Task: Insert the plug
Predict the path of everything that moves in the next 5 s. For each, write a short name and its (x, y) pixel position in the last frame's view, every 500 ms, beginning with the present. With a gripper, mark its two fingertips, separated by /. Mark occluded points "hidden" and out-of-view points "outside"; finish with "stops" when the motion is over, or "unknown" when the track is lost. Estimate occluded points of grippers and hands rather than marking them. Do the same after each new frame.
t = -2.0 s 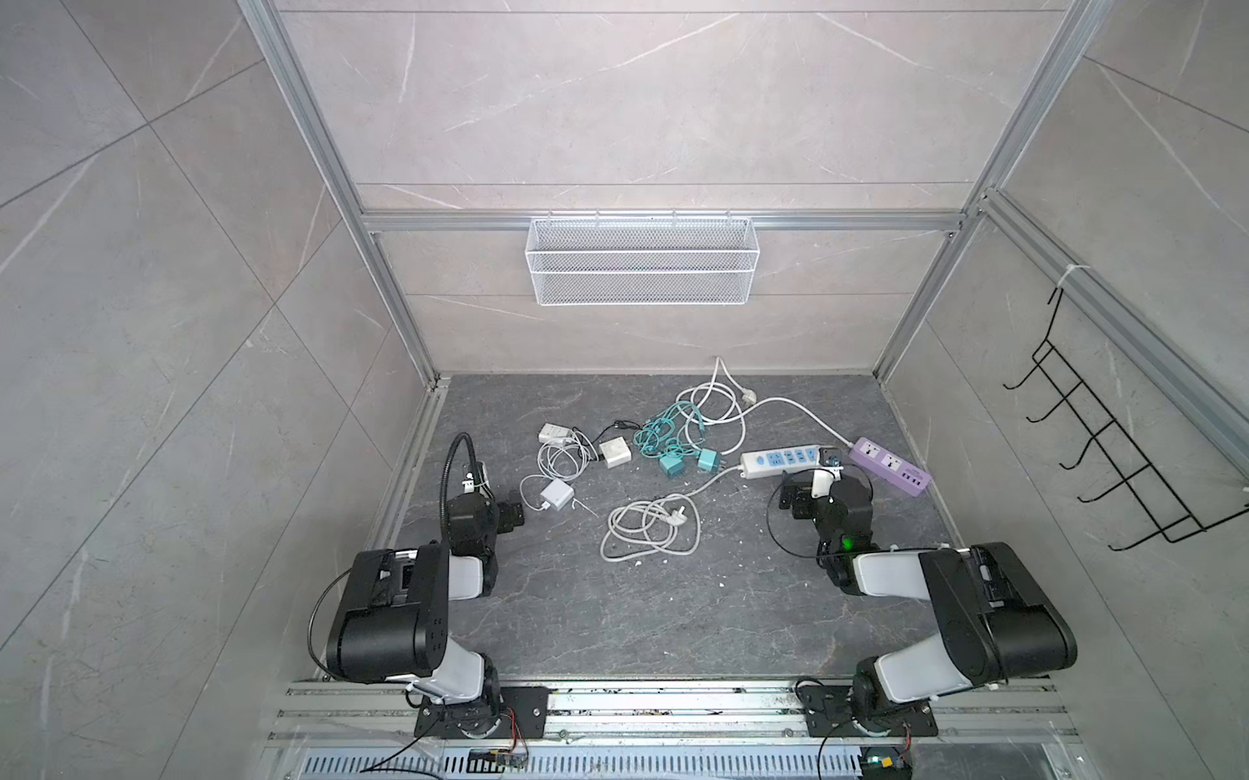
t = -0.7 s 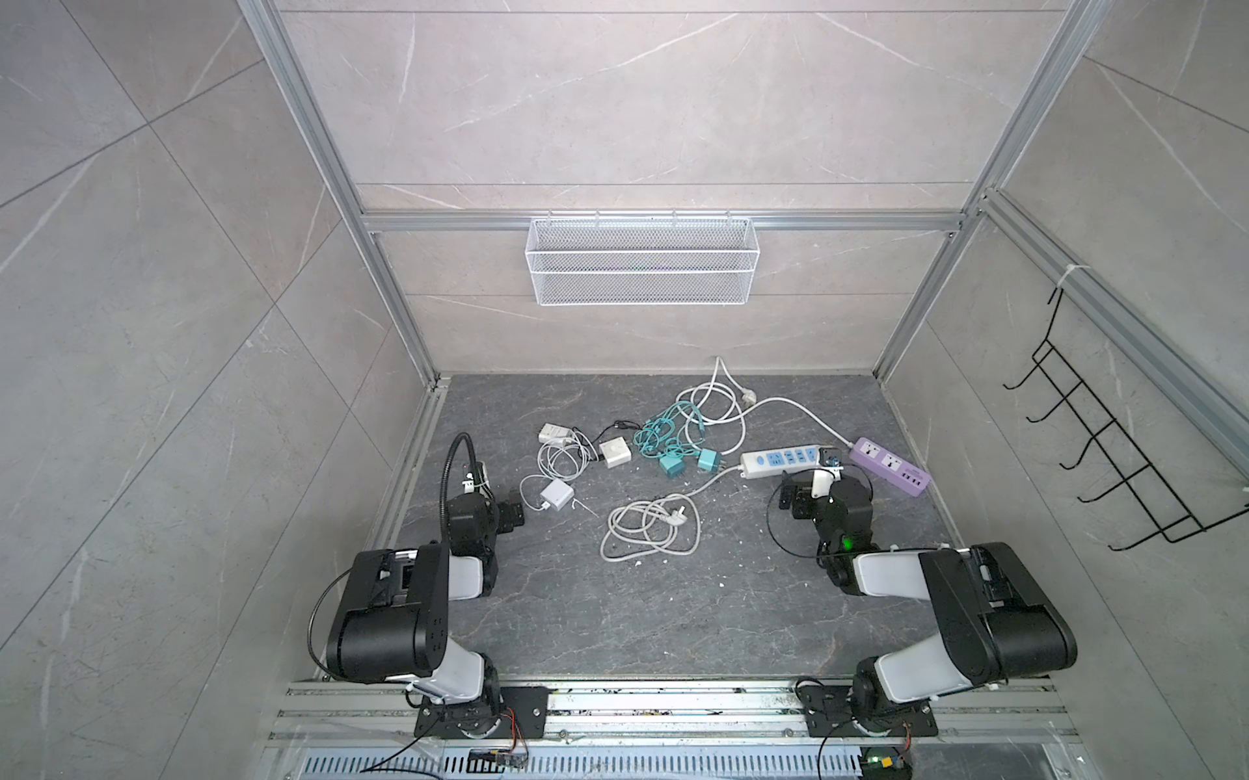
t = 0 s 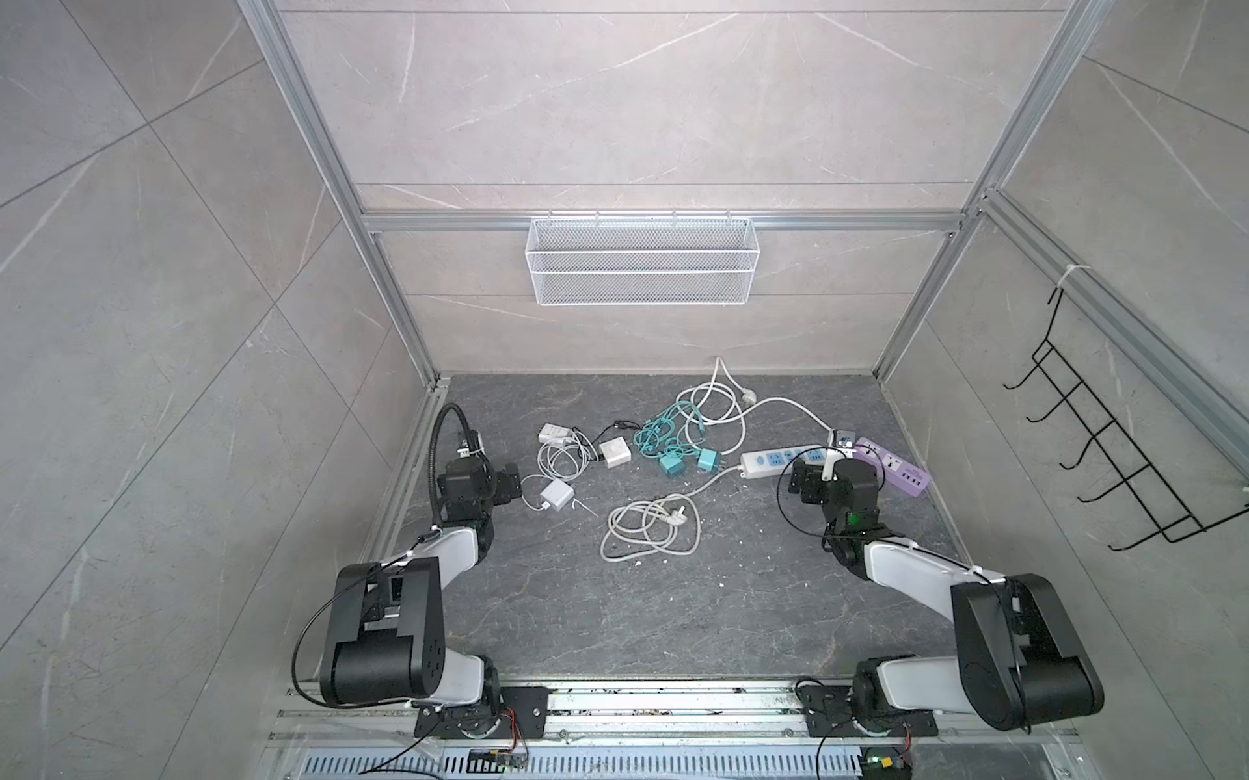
white and blue power strip: (784, 460) (784, 460) (784, 460) (784, 460) (784, 460) (782, 460) (773, 459) (768, 467) (727, 460) (656, 486) (588, 528)
robot's left gripper: (460, 474)/(507, 465) (466, 456)/(512, 441) (486, 467)/(531, 453) (501, 461)/(546, 448) (493, 465)/(538, 449) (487, 464)/(534, 448) (488, 466)/(535, 450) (478, 476)/(526, 459) (467, 510)/(514, 484) (441, 528)/(488, 495) (423, 531)/(468, 494)
robot's right gripper: (798, 460)/(847, 465) (819, 416)/(866, 437) (821, 449)/(859, 473) (814, 443)/(846, 468) (803, 436)/(832, 460) (793, 437)/(820, 461) (773, 443)/(797, 461) (761, 457)/(782, 470) (723, 437)/(747, 440) (638, 490)/(658, 480) (571, 536)/(587, 519)

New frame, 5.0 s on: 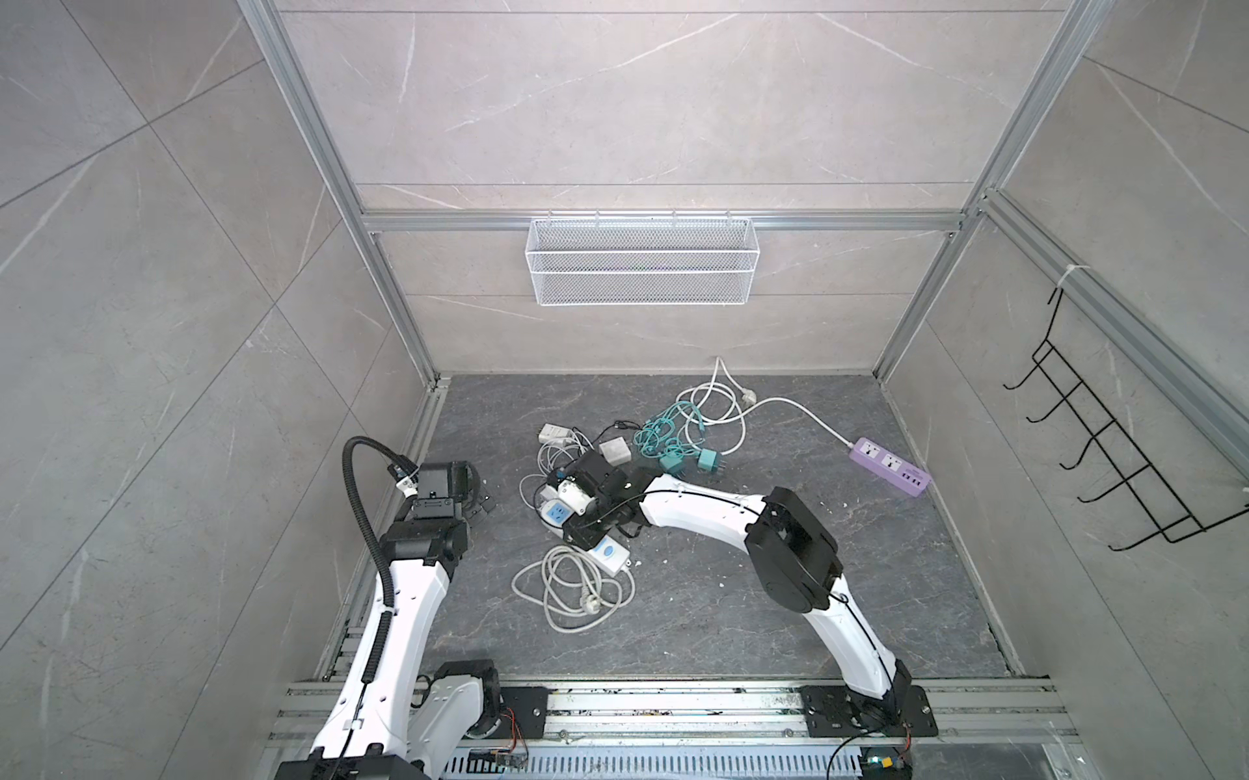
white and blue power strip: (584, 530) (585, 542) (600, 539) (609, 535) stops
robot's left gripper: (422, 531)/(468, 494) (429, 525)/(473, 488) (453, 527)/(492, 491) (474, 520)/(511, 486) (493, 504)/(532, 476) (529, 498)/(570, 479) (529, 499)/(570, 480) (532, 497)/(572, 478) (534, 478)/(578, 473) (532, 473)/(566, 482) (544, 477)/(574, 485)
robot's right gripper: (567, 540)/(583, 522) (570, 556)/(585, 537) (586, 545)/(604, 524) (605, 548)/(630, 521) (672, 502)/(710, 484) (694, 510)/(733, 505) (691, 513)/(728, 509) stops

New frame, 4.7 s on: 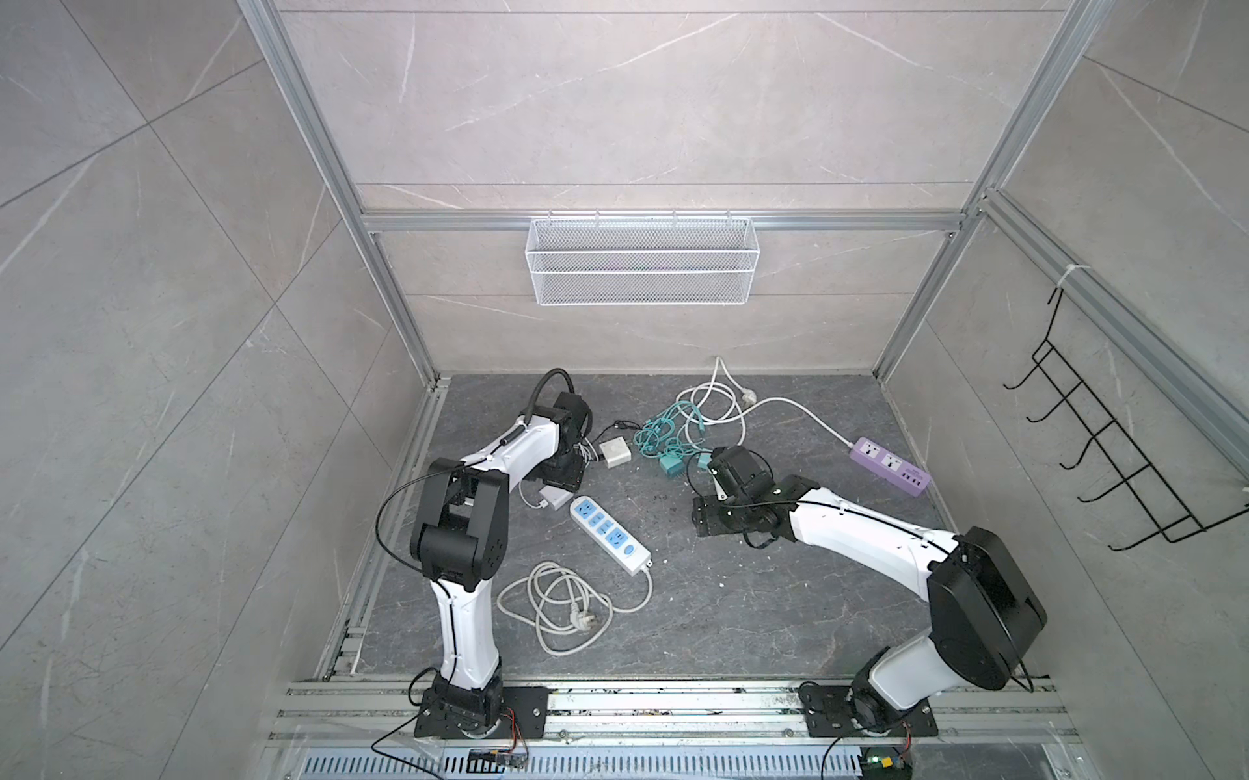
white charger plug with white cable: (556, 495) (556, 496) (555, 497) (554, 497) (559, 479) (583, 471) (597, 473) (601, 470) stops
robot's left gripper: (537, 476)/(568, 484) (546, 480)/(575, 489) (551, 482)/(571, 488) (550, 481)/(571, 487) (545, 465)/(567, 462) (574, 459)/(593, 450) (586, 461)/(603, 450) stops
robot's right gripper: (694, 519)/(728, 515) (694, 519)/(728, 515) (694, 519)/(729, 515) (695, 519)/(730, 515) (685, 500)/(719, 497) (678, 493)/(711, 488) (669, 502)/(697, 493) (642, 500)/(665, 487) (613, 485)/(635, 477) (598, 472)/(618, 467) (600, 465)/(611, 463)

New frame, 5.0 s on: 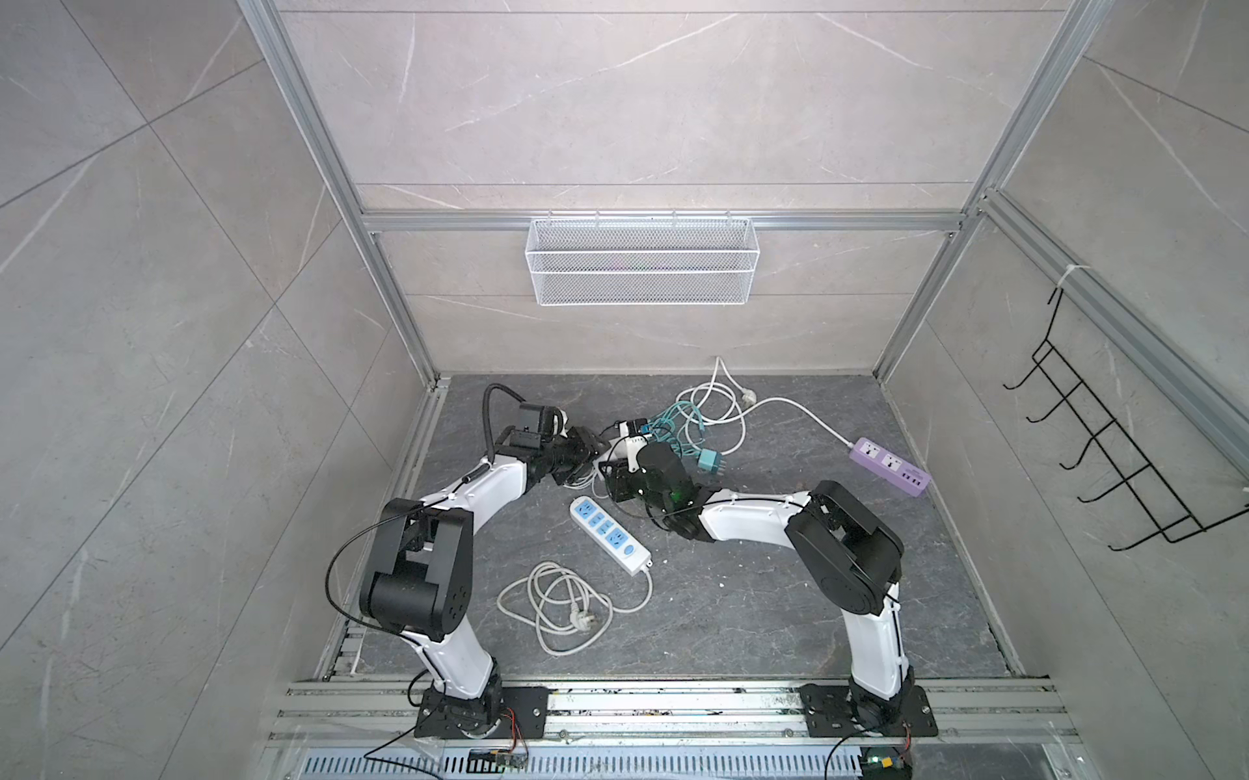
white charger plug with white cable: (605, 466) (615, 480) hidden hidden (705, 512) (683, 506) (676, 505) (676, 504) hidden hidden hidden
robot's left gripper: (595, 460)/(611, 445) (576, 462)/(610, 443) (567, 469)/(606, 459) (584, 474)/(627, 477) (595, 482)/(636, 504) (620, 469)/(653, 504) (633, 472)/(659, 513) (651, 479)/(670, 525) (660, 481)/(674, 523) stops
robot's right gripper: (600, 465)/(611, 463) (609, 484)/(620, 479) (634, 491)/(645, 484) (697, 486)/(709, 480) (702, 517)/(714, 512) (677, 507)/(688, 503) (672, 503)/(682, 499) stops

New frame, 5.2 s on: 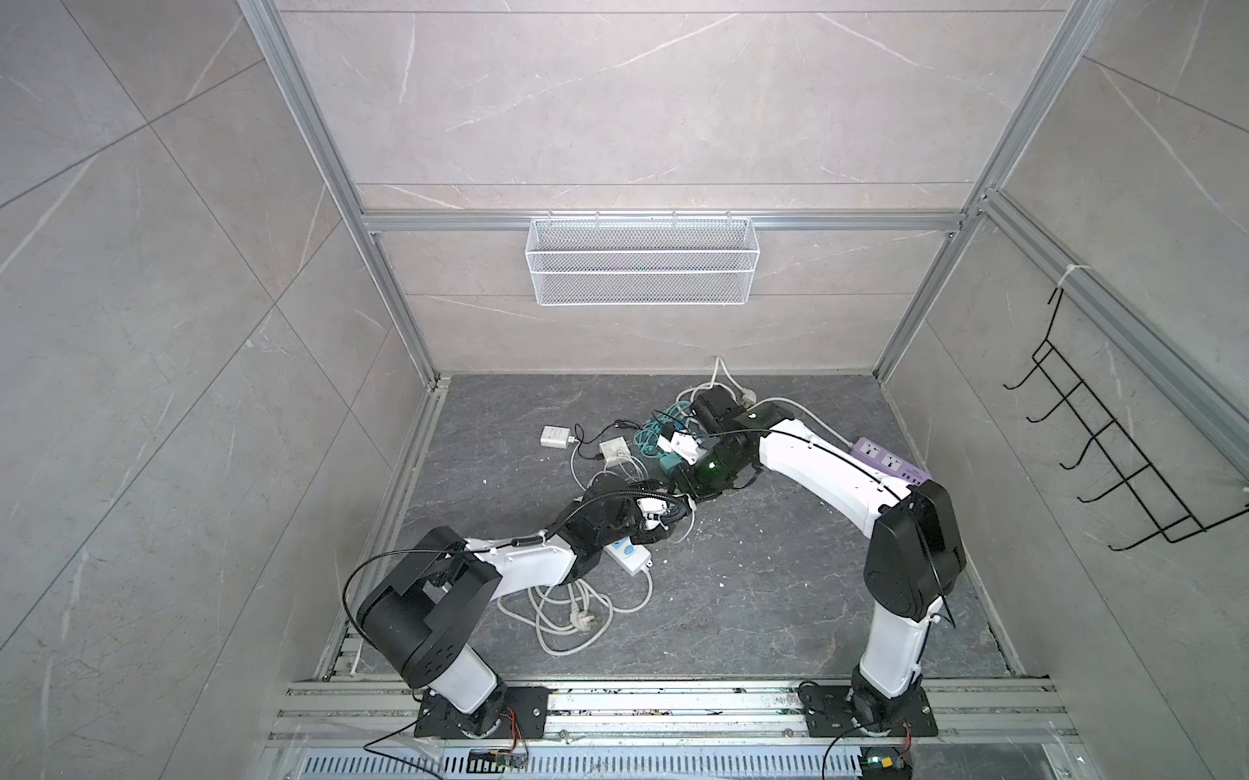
robot's left gripper: (671, 485)/(681, 515) (673, 486)/(681, 513) (681, 472)/(691, 497) (690, 464)/(702, 488) (695, 464)/(708, 488) (680, 459)/(694, 481) (671, 468)/(686, 488) (675, 462)/(690, 482) (675, 465)/(690, 485) (675, 466)/(690, 485) (667, 454)/(693, 485)
robot's right gripper: (667, 506)/(677, 502) (668, 504)/(681, 500) (674, 486)/(702, 481) (684, 476)/(712, 475) (691, 474)/(717, 472) (694, 473)/(718, 470) (694, 481)/(714, 477) (693, 478)/(711, 473) (682, 474)/(696, 471) stops

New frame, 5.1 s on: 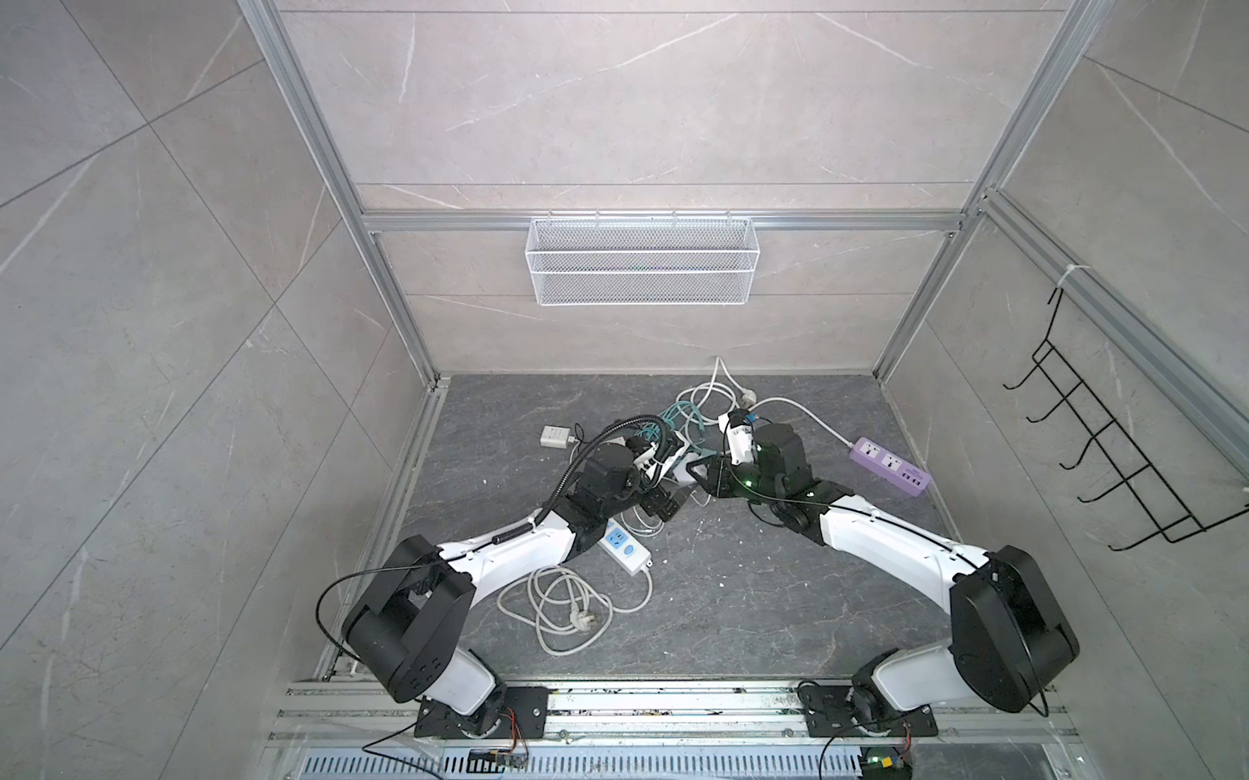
white and blue power strip: (611, 534) (611, 534) (611, 534) (611, 534) (611, 534) (614, 533) (632, 523) (653, 509) (656, 507) (650, 508) (642, 509)
white charger plug with white cable: (685, 470) hidden hidden hidden hidden hidden hidden (652, 556) hidden (685, 531) (673, 540)
robot's left gripper: (661, 445)/(694, 483) (570, 427)/(617, 443) (536, 462)/(582, 462) (538, 477)/(580, 470) (552, 480)/(587, 472) (558, 476)/(591, 469) (562, 477)/(594, 471) (586, 465)/(614, 461) (623, 482)/(654, 483) (604, 500)/(636, 499) (584, 498)/(615, 494)
robot's right gripper: (688, 468)/(697, 468) (725, 476)/(738, 476) (718, 485)/(733, 483) (671, 507)/(686, 506) (641, 530)/(655, 530) (612, 550)/(625, 550) (632, 542)/(646, 543) (650, 540)/(664, 540) (689, 499)/(702, 499) (686, 515)/(699, 515) (648, 544)/(661, 544)

